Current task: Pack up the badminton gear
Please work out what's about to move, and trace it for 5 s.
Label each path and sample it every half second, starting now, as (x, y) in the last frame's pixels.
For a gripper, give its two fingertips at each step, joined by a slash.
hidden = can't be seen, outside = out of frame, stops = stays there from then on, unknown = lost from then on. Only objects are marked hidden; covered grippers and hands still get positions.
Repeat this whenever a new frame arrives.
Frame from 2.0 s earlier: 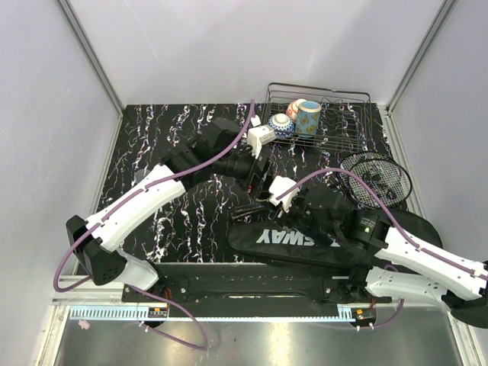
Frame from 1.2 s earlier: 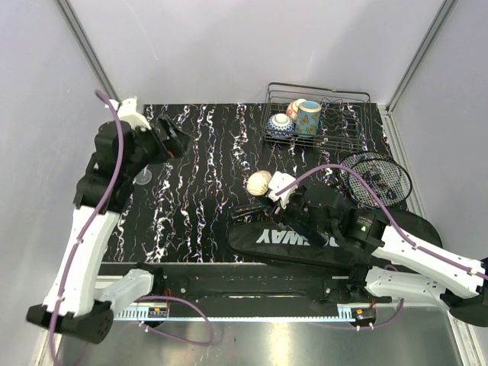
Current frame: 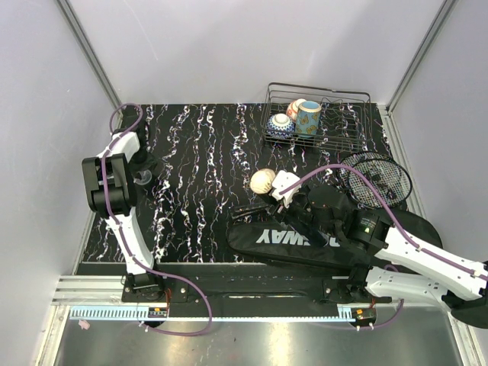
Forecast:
clear plastic tube lid: (143, 177) (143, 177) (142, 182) (142, 182) (141, 182) (177, 158) (212, 144) (240, 183) (240, 191) (245, 193) (248, 194)
white feather shuttlecock: (262, 181) (262, 181) (265, 181) (264, 181) (264, 182) (263, 185) (256, 192) (246, 199) (244, 200) (247, 195) hidden
robot's left gripper: (140, 179)/(149, 172) (136, 181)/(149, 173) (128, 189)/(139, 179) (136, 180)/(146, 172) (145, 180)/(149, 177) (171, 161)/(171, 161) (224, 161)/(224, 161) (241, 197)/(241, 197) (243, 206)/(243, 206) (245, 209)/(245, 209) (249, 208)/(249, 208)
robot's right gripper: (267, 207)/(280, 187) (267, 207)/(280, 187) (268, 207)/(281, 187) (268, 207)/(281, 187) (268, 208)/(281, 188) (268, 209)/(280, 189) (263, 218)/(272, 196) stops

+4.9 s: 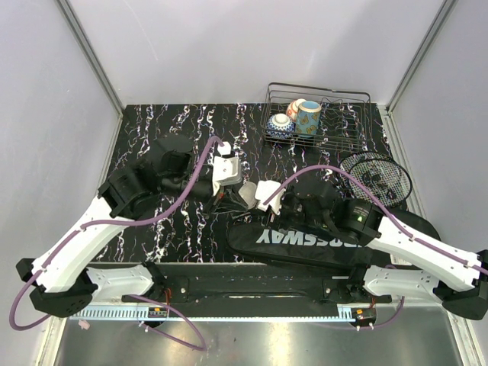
black shuttlecock tube: (293, 218) (294, 220) (297, 226) (297, 230) (296, 232) (296, 233) (295, 239) (296, 243) (291, 200) (281, 164) (269, 170)
clear plastic tube lid: (248, 194) (249, 196) (252, 208) (251, 219) (248, 225) (247, 227) (245, 235) (246, 236) (264, 171) (300, 101) (300, 103)
robot's left gripper: (248, 208)/(248, 208) (251, 211)/(251, 211) (254, 223)/(254, 223) (254, 233)/(254, 233) (257, 240)/(256, 240) (260, 238)/(258, 243) (258, 245)/(256, 250) (251, 232)/(248, 239) (214, 151)/(228, 172) (254, 173)/(270, 192) (265, 165)/(281, 175)
robot's right gripper: (264, 218)/(270, 195) (264, 221)/(270, 197) (268, 230)/(272, 206) (270, 234)/(271, 210) (273, 237)/(272, 213) (274, 238)/(273, 213) (275, 242)/(273, 218) (274, 241)/(273, 217) (263, 193)/(276, 171) (272, 139)/(288, 134) (266, 143)/(280, 144)

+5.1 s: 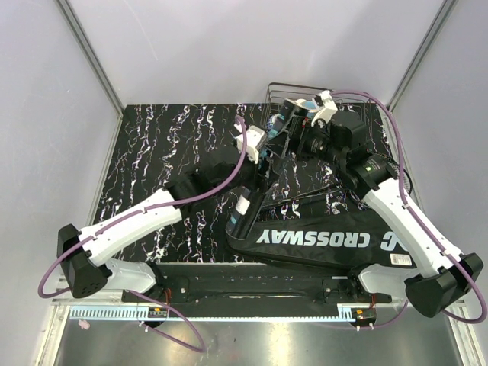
black shuttlecock tube: (266, 172) (197, 154) (173, 144) (166, 149) (163, 152) (157, 152) (150, 151) (141, 151) (134, 149) (134, 149) (139, 149)
clear plastic tube lid: (299, 104) (217, 94) hidden hidden hidden hidden (166, 111) (158, 111) (151, 107) (151, 107) (155, 108)
black Crossway racket bag: (339, 239) (339, 239) (339, 239) (339, 239) (339, 239) (339, 239) (339, 239) (339, 239) (339, 239) (328, 230) (297, 209)
robot's left gripper: (259, 164)/(277, 174) (167, 147)/(187, 148) (164, 134)/(180, 139) (153, 146)/(170, 150) (149, 145)/(172, 146) (207, 143)/(227, 146) (280, 223)/(287, 246) (302, 246)/(304, 266) (307, 254)/(307, 254) (318, 234)/(318, 234) (257, 189)/(257, 189)
robot's right gripper: (265, 144)/(284, 145) (284, 155)/(309, 153) (283, 179)/(306, 175) (280, 192)/(303, 191) (294, 186)/(317, 197) (316, 189)/(335, 207) (341, 177)/(360, 199) (383, 160)/(400, 186) (375, 167)/(393, 191) (370, 160)/(393, 180) (325, 152)/(345, 167)

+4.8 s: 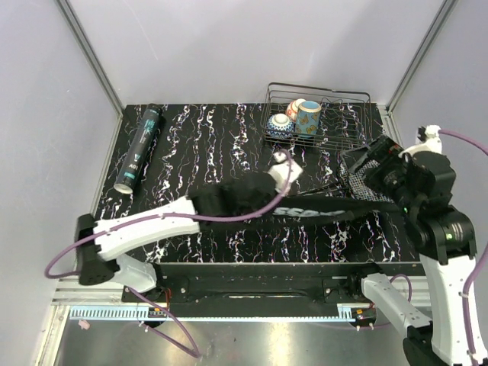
black Crossway racket bag: (307, 210) (280, 208) (262, 206) (256, 208) (239, 205) (215, 186) (206, 180) (213, 184) (208, 179) (208, 181) (206, 189)
robot's left gripper: (281, 199)/(281, 199) (242, 191)/(242, 191) (240, 193)/(240, 193) (240, 198)/(240, 198) (231, 199)/(242, 209) (207, 187)/(230, 204) (207, 181)/(209, 181) (209, 174)/(209, 174) (203, 162)/(203, 162) (196, 160)/(196, 160) (196, 165)/(196, 165)
robot's right gripper: (343, 153)/(365, 167) (299, 168)/(318, 184) (312, 186)/(330, 205) (309, 186)/(319, 200) (281, 177)/(283, 178) (240, 149)/(242, 149) (224, 146)/(226, 146) (225, 155)/(247, 156) (208, 194)/(226, 190) (197, 210)/(215, 202) (208, 199)/(219, 193)

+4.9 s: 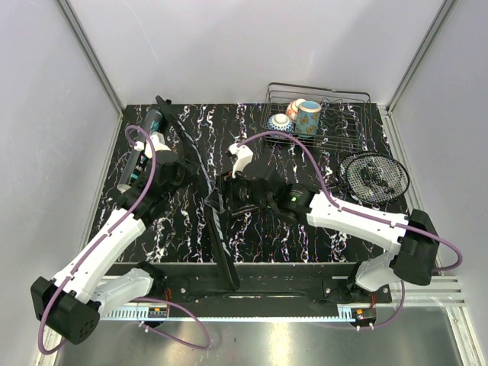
robot's left gripper: (196, 166)/(196, 166) (196, 165)/(196, 165) (195, 167)/(195, 167) (195, 169)/(195, 169) (185, 174)/(197, 168) (193, 184)/(201, 181) (196, 186)/(203, 182) (197, 187)/(205, 183) (203, 184)/(203, 184) (201, 184)/(201, 184) (199, 185)/(199, 185)
robot's right gripper: (206, 200)/(221, 193) (205, 202)/(219, 195) (203, 206)/(217, 199) (199, 215)/(214, 206) (214, 203)/(214, 203) (216, 209)/(216, 209) (216, 209)/(216, 209) (216, 209)/(216, 209) (211, 211)/(221, 206) (206, 204)/(225, 196) (214, 188)/(221, 186)

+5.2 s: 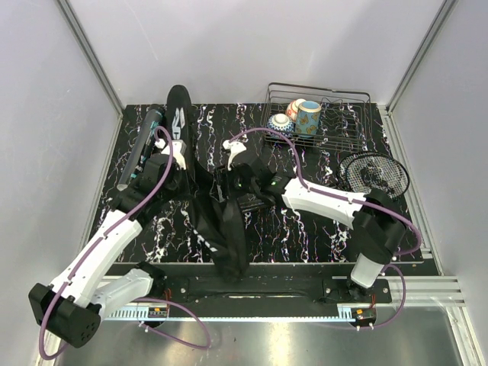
black Crossway racket bag: (207, 189) (203, 194) (203, 194) (204, 196) (205, 197) (205, 197) (207, 198) (210, 199) (214, 204) (217, 207) (217, 196)
robot's left gripper: (196, 187)/(196, 187) (196, 188)/(196, 188) (199, 189)/(199, 189) (201, 193)/(201, 193) (202, 192)/(202, 192) (203, 192)/(203, 192) (204, 192)/(204, 192) (193, 195)/(196, 194) (194, 181)/(210, 174) (196, 164)/(196, 164) (186, 169)/(186, 169)
robot's right gripper: (212, 193)/(227, 187) (213, 200)/(231, 191) (207, 200)/(225, 192) (207, 193)/(223, 188) (206, 201)/(225, 194) (205, 199)/(222, 193) (207, 198)/(221, 193) (219, 197)/(219, 197) (212, 198)/(212, 198) (222, 196)/(222, 196) (226, 186)/(226, 186)

